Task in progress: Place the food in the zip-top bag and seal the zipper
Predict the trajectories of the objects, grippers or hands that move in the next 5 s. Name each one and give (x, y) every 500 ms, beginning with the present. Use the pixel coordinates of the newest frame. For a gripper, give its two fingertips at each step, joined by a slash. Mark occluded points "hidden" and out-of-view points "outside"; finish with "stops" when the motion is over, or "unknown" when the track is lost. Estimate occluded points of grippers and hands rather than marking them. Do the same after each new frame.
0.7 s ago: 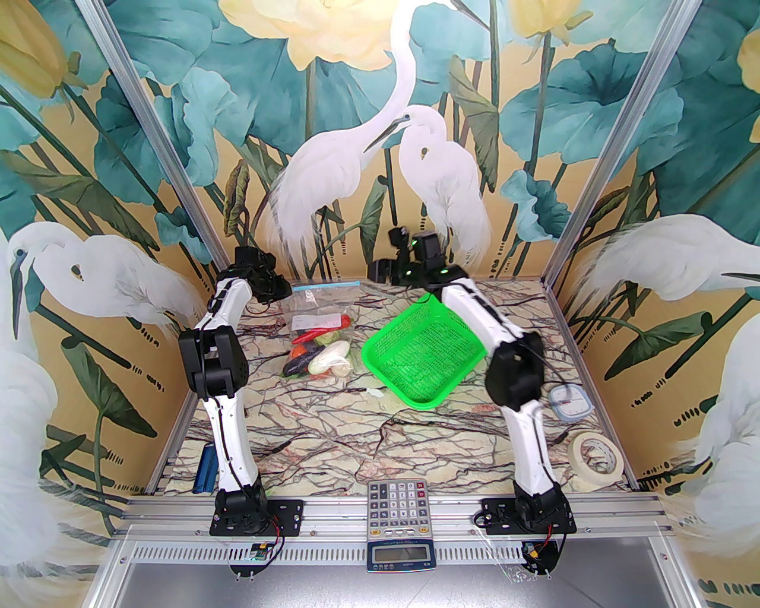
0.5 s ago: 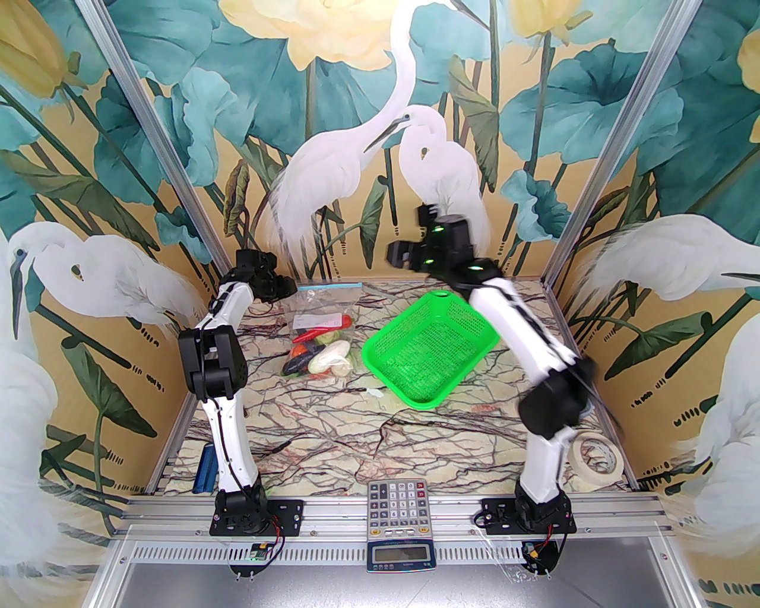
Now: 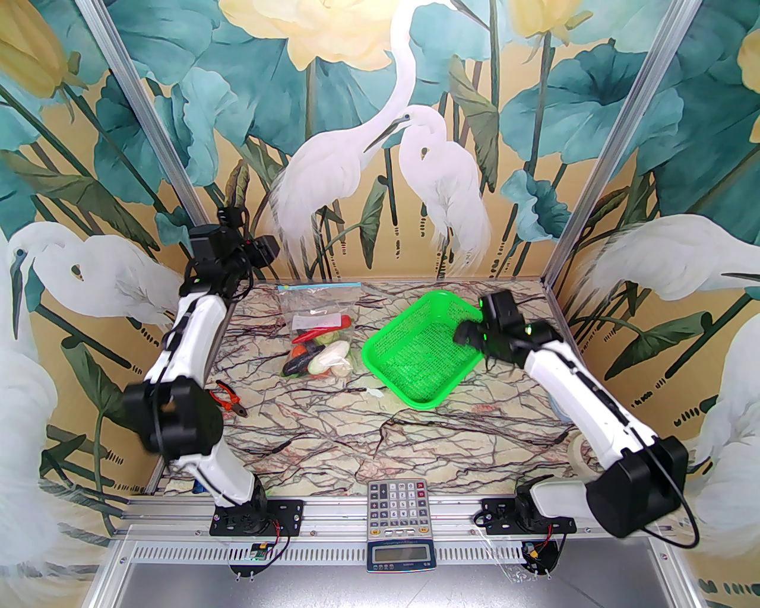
green plastic basket: (431, 348) (421, 341) (411, 333) (403, 325) stops
left gripper: (278, 253)/(272, 239) (275, 274)/(269, 259) (273, 295)/(267, 280) (270, 305)/(264, 289) (269, 308)/(262, 291) (274, 321)/(267, 306) (289, 346)/(283, 329) (304, 361)/(299, 343) stops
right gripper: (454, 340)/(460, 324) (444, 328)/(449, 314) (434, 316)/(439, 304) (425, 302)/(428, 292) (425, 299)/(428, 287) (445, 309)/(450, 294) (467, 319)/(472, 303) (476, 343)/(481, 326) (480, 357)/(485, 339) stops

